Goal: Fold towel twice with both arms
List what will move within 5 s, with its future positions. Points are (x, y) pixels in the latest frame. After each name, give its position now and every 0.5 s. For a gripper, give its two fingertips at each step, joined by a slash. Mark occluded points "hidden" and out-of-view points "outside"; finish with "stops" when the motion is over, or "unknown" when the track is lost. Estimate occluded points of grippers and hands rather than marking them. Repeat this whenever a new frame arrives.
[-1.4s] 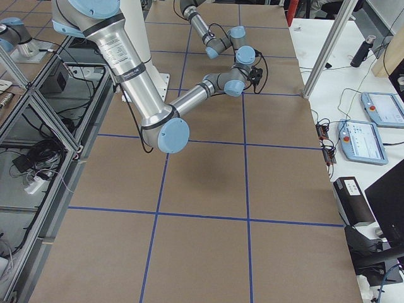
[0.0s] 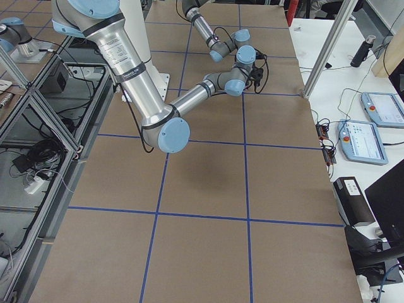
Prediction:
robot's left gripper: (248, 84)/(258, 85) (256, 75)/(267, 75) (262, 56)/(271, 57) (261, 34)/(266, 37) (254, 16)/(256, 23) outside/(242, 6) outside/(232, 2) outside outside outside outside
robot's right gripper: (240, 75)/(236, 90) (244, 75)/(239, 89) (253, 83)/(248, 98) (261, 103)/(259, 118) (259, 129)/(264, 143) (253, 151)/(260, 167) (236, 180)/(240, 199) (231, 189)/(232, 210) (230, 180)/(230, 202) (228, 181)/(228, 202) (225, 188)/(225, 210)

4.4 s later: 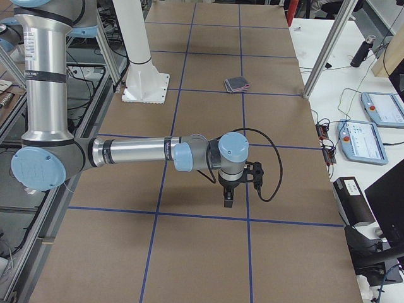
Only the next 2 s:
robot's right gripper: (228, 180)/(228, 202) (226, 188)/(225, 210) (225, 191)/(225, 213) (229, 187)/(230, 208) (229, 188)/(231, 210)

